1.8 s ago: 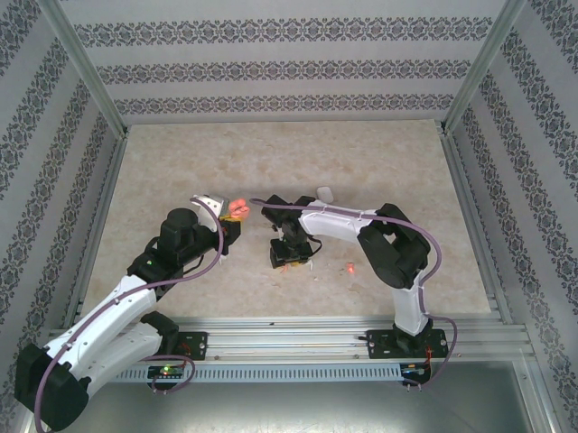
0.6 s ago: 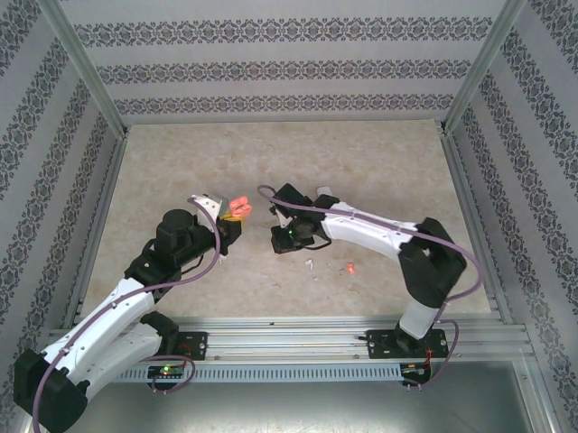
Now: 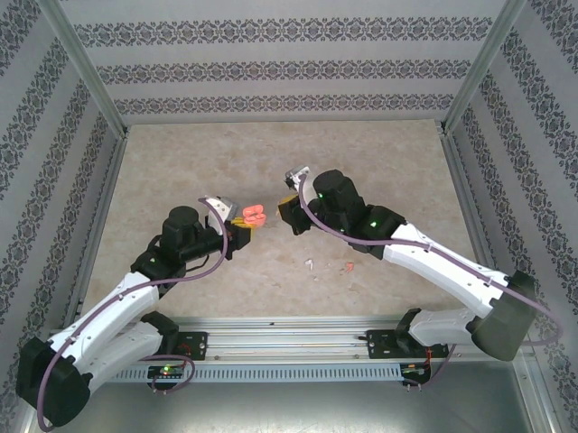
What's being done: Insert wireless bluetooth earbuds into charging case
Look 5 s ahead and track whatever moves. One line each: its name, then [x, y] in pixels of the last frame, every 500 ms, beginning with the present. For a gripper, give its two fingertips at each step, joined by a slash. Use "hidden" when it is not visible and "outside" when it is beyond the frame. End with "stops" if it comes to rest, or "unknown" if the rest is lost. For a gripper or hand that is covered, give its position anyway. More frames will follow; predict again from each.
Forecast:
pink earbud: [277, 213] [264, 198] [258, 203] [256, 209] stops
robot's left gripper: [250, 223]/[254, 226] [261, 217]/[264, 220] [262, 214]/[265, 218] [262, 213]/[265, 216] [262, 212]/[265, 215] [263, 212]/[265, 216] [262, 213]/[265, 216] stops
robot's right gripper: [278, 204]/[279, 203] [262, 197]/[264, 195] [258, 201]/[259, 199] [255, 202]/[256, 200] [255, 206]/[256, 204] [256, 210]/[258, 205] [255, 211]/[258, 206] stops

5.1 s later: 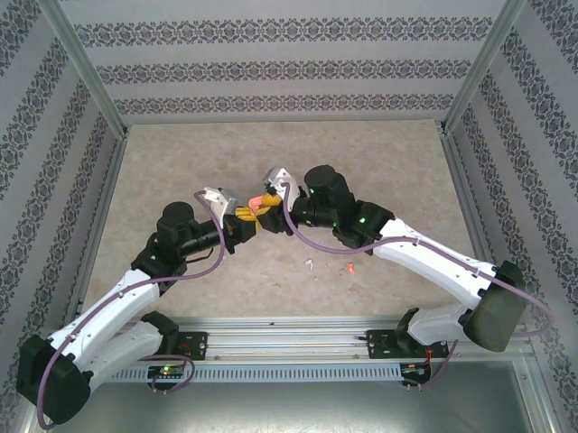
pink charging case: [259, 207] [259, 202] [257, 198] [258, 198] [261, 198] [263, 200] [266, 204] [269, 209] stops
pink earbud: [254, 210] [254, 206] [253, 202] [254, 203] [257, 202] [259, 204] [261, 208] [264, 213] stops
robot's right gripper: [253, 213]/[260, 202] [252, 213]/[261, 201] [250, 212]/[259, 200] [261, 194]/[265, 191] [255, 203]/[256, 202] [261, 204]/[264, 203] [341, 211]/[351, 215] [349, 257]/[362, 263] [344, 264]/[355, 268] stops

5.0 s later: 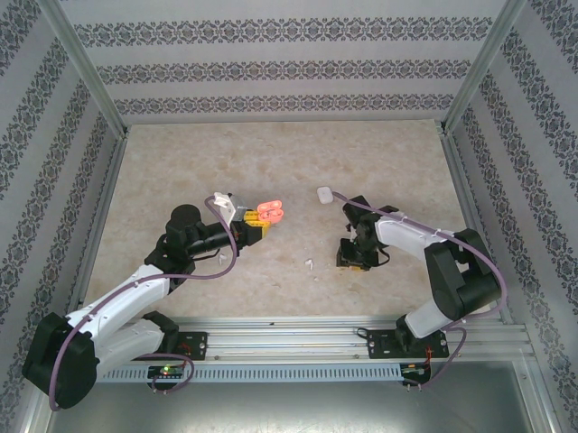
pink charging case: [270, 212] [270, 212] [270, 212] [270, 212] [270, 212] [270, 212] [273, 213] [277, 216] [280, 219] stops
robot's left gripper: [267, 217]/[269, 221] [267, 217]/[269, 221] [267, 218]/[269, 221] [267, 218]/[269, 222] [267, 218]/[269, 222] [267, 218]/[269, 222] [269, 220]/[272, 224] [276, 221]/[278, 225] stops
robot's right gripper: [341, 265]/[351, 267] [339, 256]/[351, 258] [340, 257]/[353, 259] [342, 260]/[353, 263] [344, 260]/[350, 262] [339, 251]/[344, 251] [326, 211]/[329, 209] [303, 214]/[305, 211] [295, 214]/[296, 210] [290, 213]/[291, 209] [288, 215]/[289, 211]

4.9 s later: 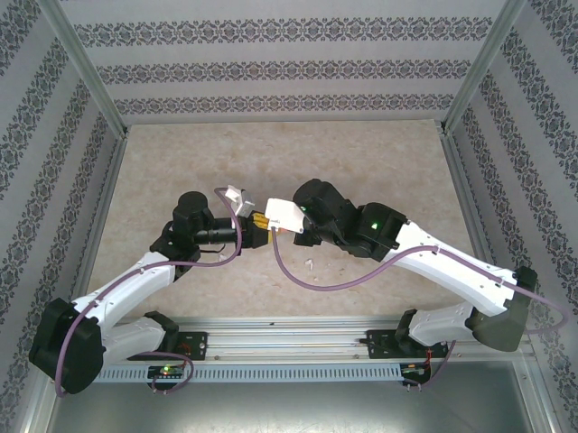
pink charging case: [281, 220] [282, 219] [282, 219] [282, 217] [282, 214] [283, 211] [286, 208] [287, 206] [287, 209] [283, 208] [258, 190]
robot's left gripper: [279, 224]/[280, 228] [279, 226]/[280, 229] [279, 227]/[280, 231] [279, 223]/[280, 227] [279, 220]/[280, 223] [279, 216]/[280, 220] [284, 212]/[285, 216] [284, 208]/[285, 212] [285, 209]/[286, 212] [281, 210]/[283, 213] [251, 189]/[254, 189]
robot's right gripper: [288, 215]/[289, 211] [286, 222]/[287, 215] [282, 229]/[284, 215] [278, 238]/[281, 217] [286, 210]/[298, 190] [300, 177]/[309, 176] [285, 183]/[291, 187] [282, 194]/[286, 197] [285, 197]/[289, 197] [301, 194]/[308, 188] [326, 195]/[343, 197]

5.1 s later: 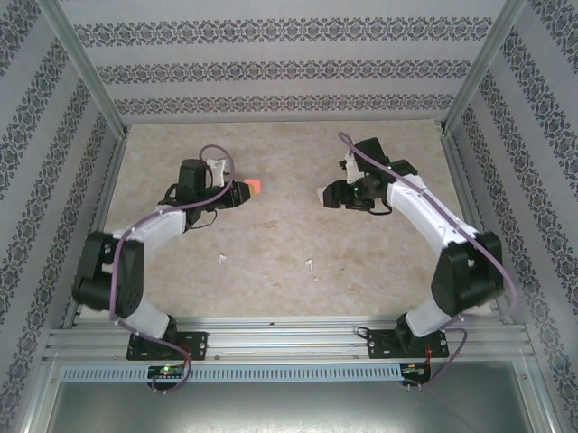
pink charging case: [252, 186] [246, 187] [239, 188] [238, 192] [241, 198] [244, 202] [244, 202] hidden hidden [244, 202] hidden
white charging case: [325, 195] [325, 195] [325, 195] [323, 195] [319, 196] [316, 197] [316, 196] [313, 198] [313, 207] [308, 207] [306, 202]
robot's left gripper: [249, 190]/[252, 189] [243, 195]/[247, 193] [227, 192]/[241, 188] [219, 190]/[242, 186] [216, 194]/[242, 191] [217, 191]/[243, 191] [230, 196]/[253, 196] [234, 203]/[256, 203] [232, 203]/[254, 203] [252, 207]/[271, 212] [280, 199]/[294, 204]
robot's right gripper: [327, 200]/[344, 202] [324, 197]/[343, 198] [318, 186]/[337, 186] [318, 190]/[337, 190] [313, 199]/[328, 200] [299, 201]/[315, 206] [304, 180]/[324, 177] [303, 199]/[322, 192] [305, 205]/[320, 201] [300, 207]/[314, 211] [294, 184]/[307, 191]

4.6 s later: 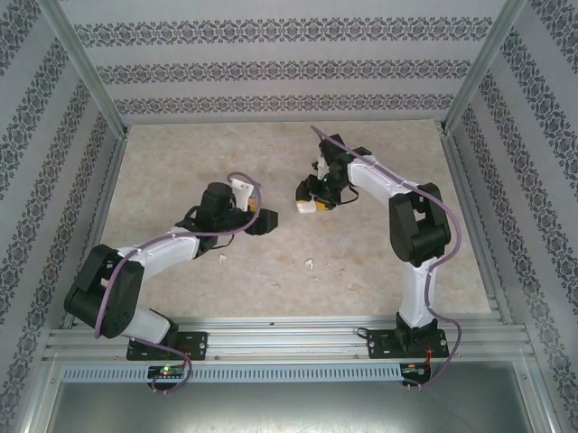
white charging case: [306, 207] [306, 201] [305, 196] [304, 191] [301, 184] [285, 173] [282, 169] [280, 169] [280, 169] [278, 172] [276, 174]
robot's left gripper: [261, 208]/[279, 214] [281, 198]/[295, 203] [291, 194]/[300, 196] [297, 188]/[301, 189] [297, 181]/[300, 183] [280, 168]/[282, 169] [278, 165]/[279, 167] [277, 165]/[278, 168] [278, 165]/[278, 167] [258, 165]/[263, 178] [266, 170]/[268, 178]
robot's right gripper: [298, 200]/[312, 205] [294, 185]/[307, 192] [293, 183]/[305, 190] [293, 183]/[305, 191] [294, 171]/[310, 181] [307, 152]/[315, 157] [290, 163]/[294, 160] [283, 168]/[286, 164] [282, 168]/[283, 166] [284, 172]/[284, 170] [279, 177]/[280, 174]

